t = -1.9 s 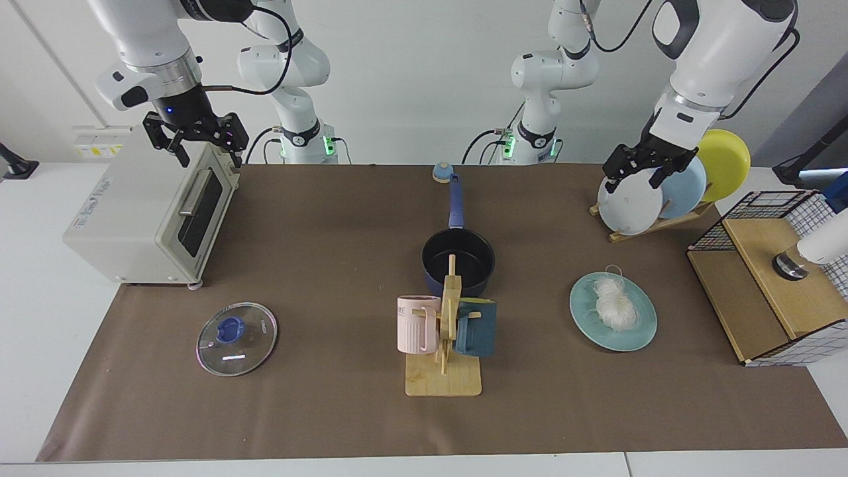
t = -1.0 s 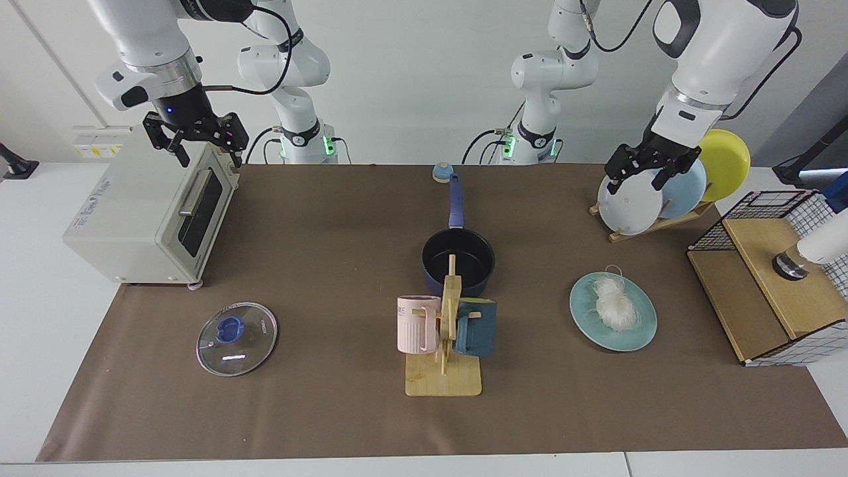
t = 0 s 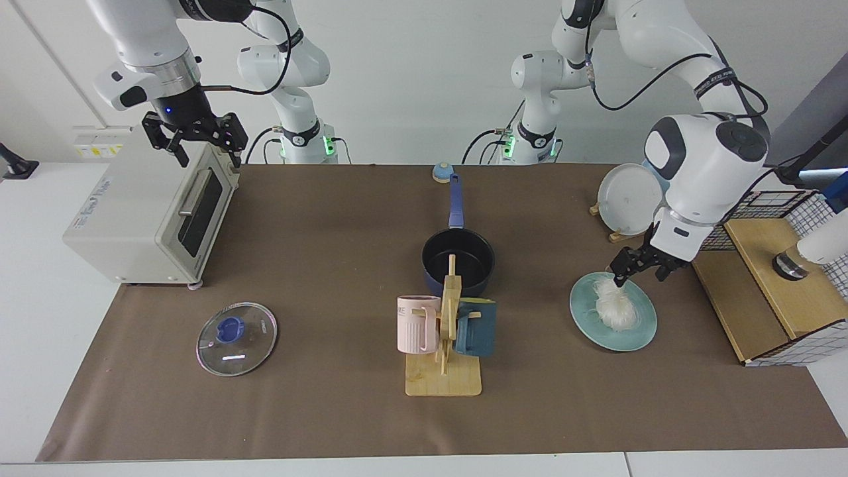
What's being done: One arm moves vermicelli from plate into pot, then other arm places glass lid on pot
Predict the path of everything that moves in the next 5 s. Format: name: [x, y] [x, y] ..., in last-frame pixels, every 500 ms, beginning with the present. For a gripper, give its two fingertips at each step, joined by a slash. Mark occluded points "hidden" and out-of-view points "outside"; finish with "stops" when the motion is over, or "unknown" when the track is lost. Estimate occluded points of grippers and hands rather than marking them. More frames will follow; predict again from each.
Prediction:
white vermicelli bundle: [615, 305] [615, 305] [616, 307] [618, 308] [621, 294] [606, 250] [530, 231] [491, 244] [471, 260] [467, 270] [464, 272]
robot's left gripper: [619, 284]/[658, 278] [605, 306]/[641, 301] [596, 311]/[631, 305] [594, 315]/[623, 310] [607, 303]/[624, 300] [586, 255]/[604, 250] [509, 234]/[526, 231] [467, 243]/[484, 241] [455, 266]/[471, 263] [449, 274]/[464, 272] [449, 277]/[479, 271]
robot's right gripper: [189, 165]/[238, 166] [190, 165]/[239, 166] [190, 165]/[238, 166] [173, 165]/[222, 167] [176, 205]/[224, 207] [184, 271]/[228, 273] [198, 308]/[240, 307] [208, 328]/[249, 324] [209, 335]/[251, 331] [211, 338]/[252, 334] [220, 340]/[251, 337]

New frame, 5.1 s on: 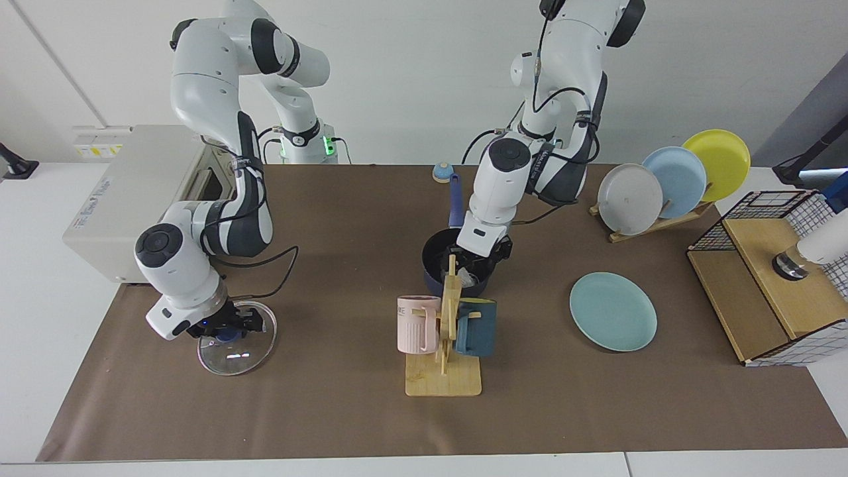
glass lid with blue knob: [236, 337] [236, 331] [282, 292] [334, 245] [394, 223] [444, 233] [457, 252] [466, 254] [460, 261] stops
robot's left gripper: [456, 277]/[490, 269] [534, 249]/[573, 240] [611, 203]/[653, 199] [614, 203]/[656, 200] [620, 203]/[662, 199] stops
robot's right gripper: [225, 340]/[247, 337] [229, 334]/[249, 331] [274, 295]/[294, 293] [326, 244]/[345, 244] [388, 222]/[405, 225] [437, 230]/[454, 235] [447, 249]/[464, 255] [458, 251]/[475, 256] [449, 261]/[465, 267] stops

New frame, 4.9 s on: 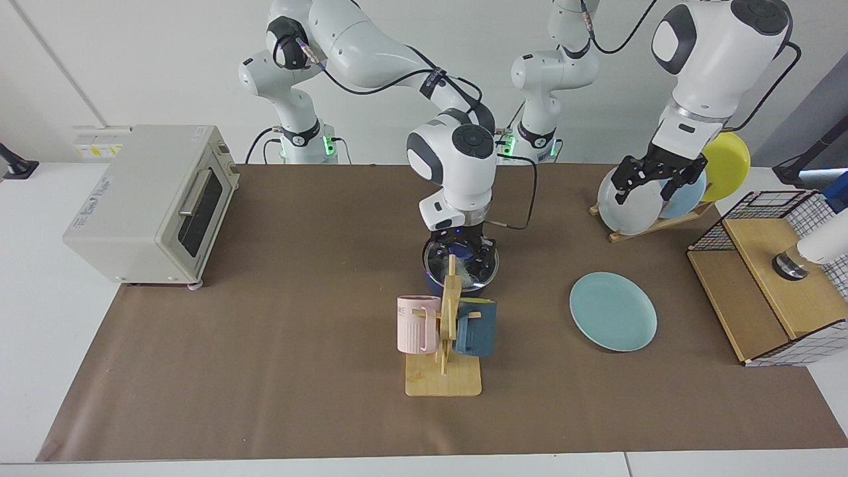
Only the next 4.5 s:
robot's right gripper: [453, 257]/[469, 264] [453, 255]/[469, 262] [451, 254]/[467, 261] [440, 250]/[471, 263] [439, 235]/[474, 249] [409, 200]/[451, 208] [301, 224]/[348, 225] [215, 202]/[266, 203] [193, 159]/[242, 162] [190, 161]/[238, 165]

